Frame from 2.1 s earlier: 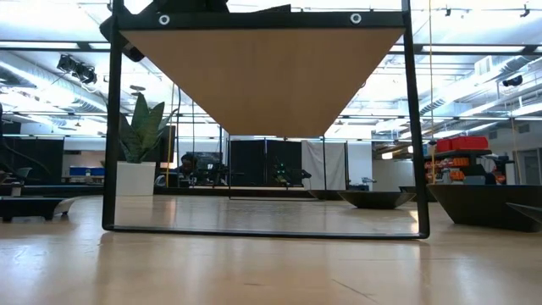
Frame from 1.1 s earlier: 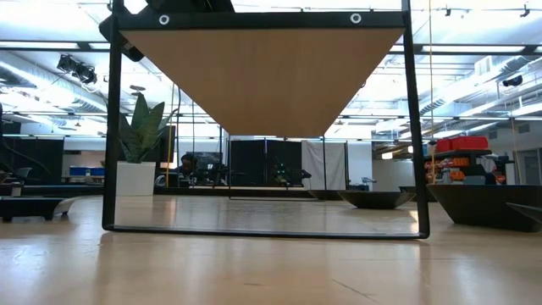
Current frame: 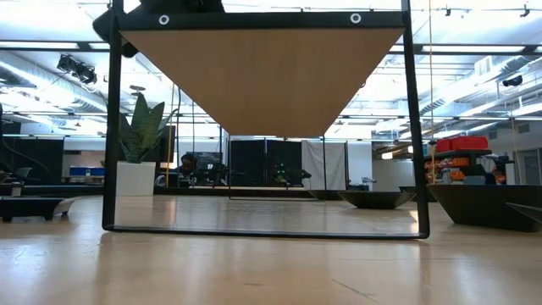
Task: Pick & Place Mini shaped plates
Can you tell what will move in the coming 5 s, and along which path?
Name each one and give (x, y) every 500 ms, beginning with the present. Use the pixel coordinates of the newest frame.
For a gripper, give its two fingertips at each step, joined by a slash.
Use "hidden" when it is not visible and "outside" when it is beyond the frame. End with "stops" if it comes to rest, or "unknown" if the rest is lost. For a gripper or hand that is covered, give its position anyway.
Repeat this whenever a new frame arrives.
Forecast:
black robot gripper: (217, 25)/(222, 59) (177, 18)/(191, 48) (143, 19)/(163, 46) (118, 64)/(135, 69) (80, 130)/(91, 124) (71, 153)/(78, 149) (87, 150)/(93, 147) (90, 150)/(95, 148) (72, 158)/(78, 156) (54, 181)/(62, 176) (36, 204)/(45, 196)

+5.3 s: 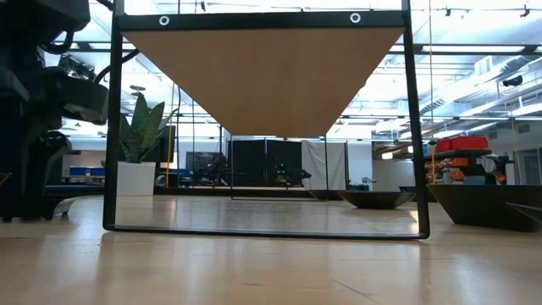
black footed mini plate: (32, 208) (30, 208) (28, 208) (21, 207) (19, 199) (19, 164) (75, 75) (162, 6) (225, 3) (233, 10) (233, 14)
black robot gripper: (25, 218)/(36, 208) (22, 216)/(30, 209) (18, 214)/(24, 209) (9, 212)/(15, 209) (5, 203)/(12, 200) (3, 167)/(10, 164) (60, 76)/(66, 76) (150, 6)/(156, 8) (214, 4)/(219, 8) (219, 13)/(225, 16) (219, 14)/(224, 23)

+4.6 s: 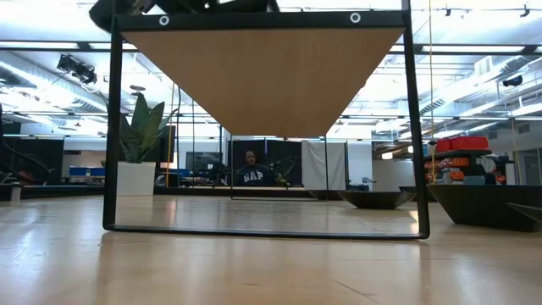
black robot gripper: (218, 14)/(224, 18) (220, 14)/(225, 24) (221, 13)/(226, 30) (222, 13)/(227, 36) (179, 22)/(187, 33) (136, 31)/(147, 31) (93, 41)/(107, 28) (40, 55)/(59, 45) (6, 87)/(11, 83) outside outside

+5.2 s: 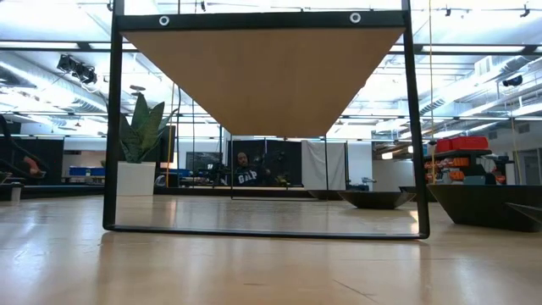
black angular mini plate: hidden hidden hidden hidden hidden hidden hidden hidden hidden (27, 112) (100, 86)
black robot gripper: outside outside outside outside outside outside outside outside outside (31, 118)/(36, 111) (101, 89)/(106, 84)

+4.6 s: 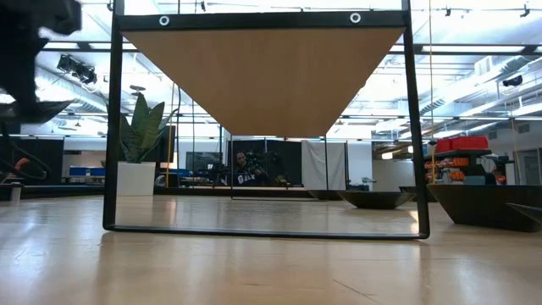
black angular mini plate: (27, 112) (118, 79) hidden hidden hidden hidden hidden hidden hidden hidden hidden
black robot gripper: (31, 118)/(36, 111) (119, 82)/(123, 78) (193, 53)/(197, 50) (210, 50)/(214, 48) (228, 53)/(232, 51) (243, 56)/(247, 54) (247, 67)/(251, 65) (248, 81)/(252, 80) (250, 87)/(254, 86) stops

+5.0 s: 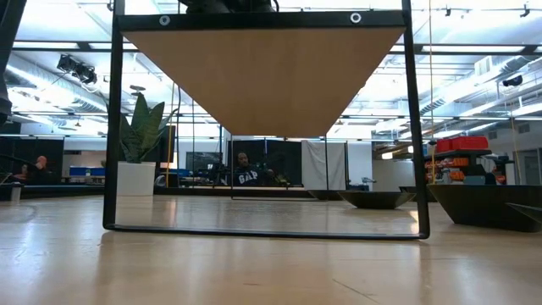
black robot gripper: (251, 89)/(255, 87) (244, 88)/(262, 88) (241, 87)/(266, 87) (224, 73)/(250, 73) (193, 63)/(218, 62) (150, 68)/(172, 62) (90, 62)/(123, 55) (49, 51)/(93, 47) outside outside outside

